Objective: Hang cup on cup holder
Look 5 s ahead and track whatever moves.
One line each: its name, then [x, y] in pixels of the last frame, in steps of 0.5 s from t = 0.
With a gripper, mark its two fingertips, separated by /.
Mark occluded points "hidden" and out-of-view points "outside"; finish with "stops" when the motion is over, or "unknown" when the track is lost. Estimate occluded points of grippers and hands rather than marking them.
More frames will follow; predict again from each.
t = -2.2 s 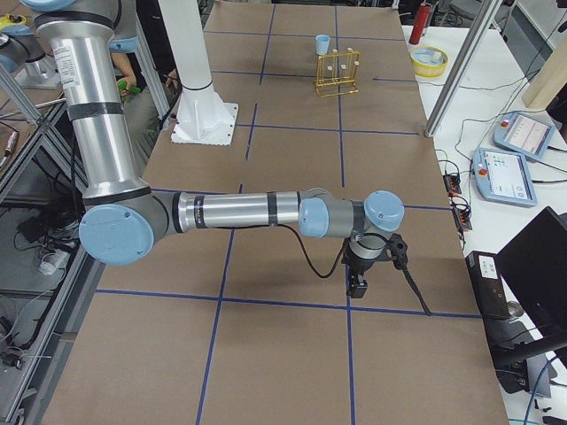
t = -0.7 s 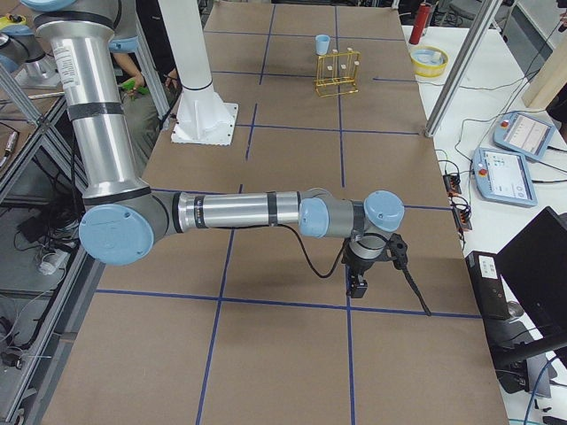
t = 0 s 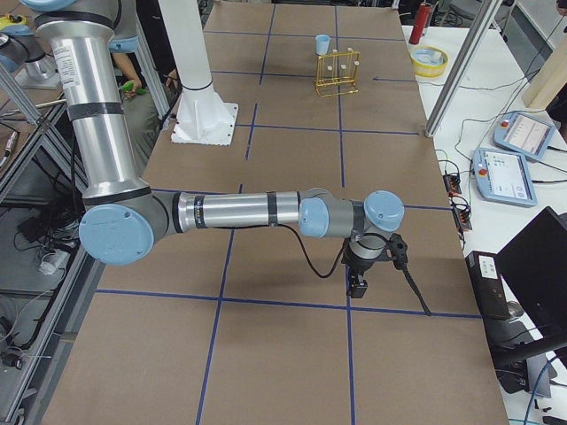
robot's left gripper: outside outside outside [333, 0]/[332, 8] [334, 9]/[333, 17] [329, 13]/[328, 20] [323, 13]/[323, 19] [321, 17]/[322, 23] [318, 23]/[319, 30] [317, 30]/[318, 38] [317, 34]/[318, 43]

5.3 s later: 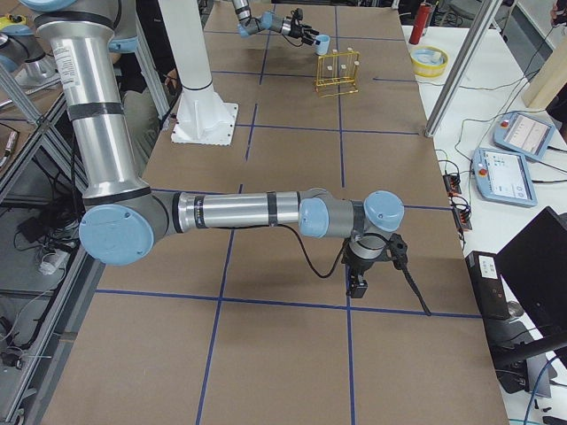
light blue cup: [322, 44] [323, 45] [323, 45] [323, 45] [323, 45] [323, 45] [323, 44] [322, 39] [321, 32] [320, 25] [320, 19]
robot's left gripper: [318, 37]/[319, 46] [319, 41]/[320, 50] [319, 45]/[321, 54] [320, 47]/[321, 55] [322, 45]/[324, 53] [324, 46]/[326, 54] [325, 48]/[327, 54] [326, 46]/[327, 52] [324, 35]/[323, 41] [323, 28]/[322, 37] [325, 19]/[322, 31]

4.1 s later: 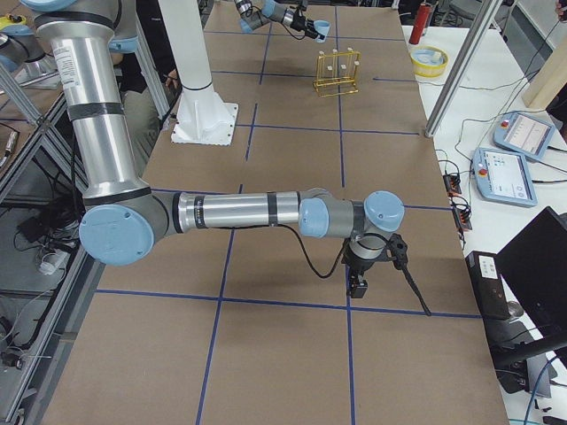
light blue cup: [321, 31] [320, 25] [320, 18] [321, 13] [324, 7] [326, 4] [324, 5] [324, 12] [321, 19] [319, 28] [317, 34]
robot's left gripper: [324, 35]/[323, 41] [323, 27]/[321, 36] [326, 18]/[322, 30] [328, 11]/[325, 25] outside/[329, 13] outside/[330, 4] outside/[328, 5] [327, 6]/[327, 13] [323, 19]/[323, 25] [322, 27]/[322, 33] [322, 32]/[322, 37]

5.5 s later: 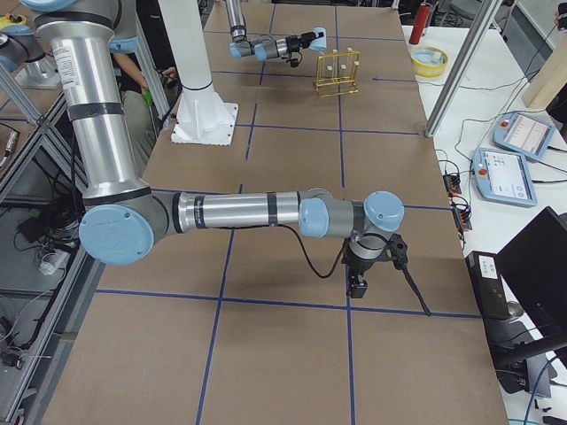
light blue cup: [318, 39] [319, 43] [319, 47] [320, 49] [320, 50] [320, 51] [321, 57] stops
robot's left gripper: [323, 37]/[322, 41] [323, 41]/[323, 45] [324, 46]/[323, 49] [324, 48]/[323, 51] [324, 48]/[323, 51] [323, 47]/[322, 52] [323, 44]/[322, 50] [321, 32]/[321, 40] [319, 17]/[319, 31] [318, 15]/[316, 35] [316, 23]/[312, 40]

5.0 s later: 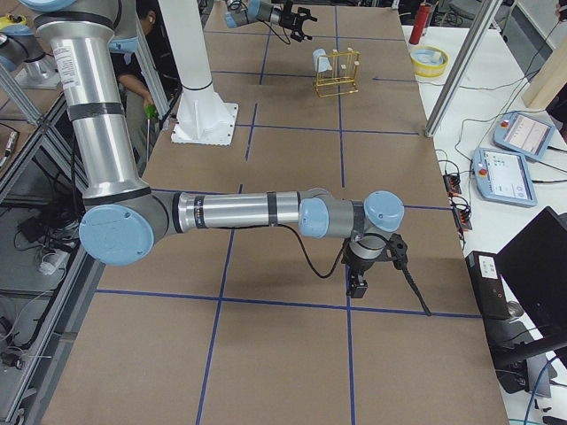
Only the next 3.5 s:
robot's left gripper: [316, 24]/[312, 41] [316, 32]/[310, 43] [321, 29]/[313, 37] [323, 19]/[315, 26] [320, 7]/[313, 15] outside outside outside

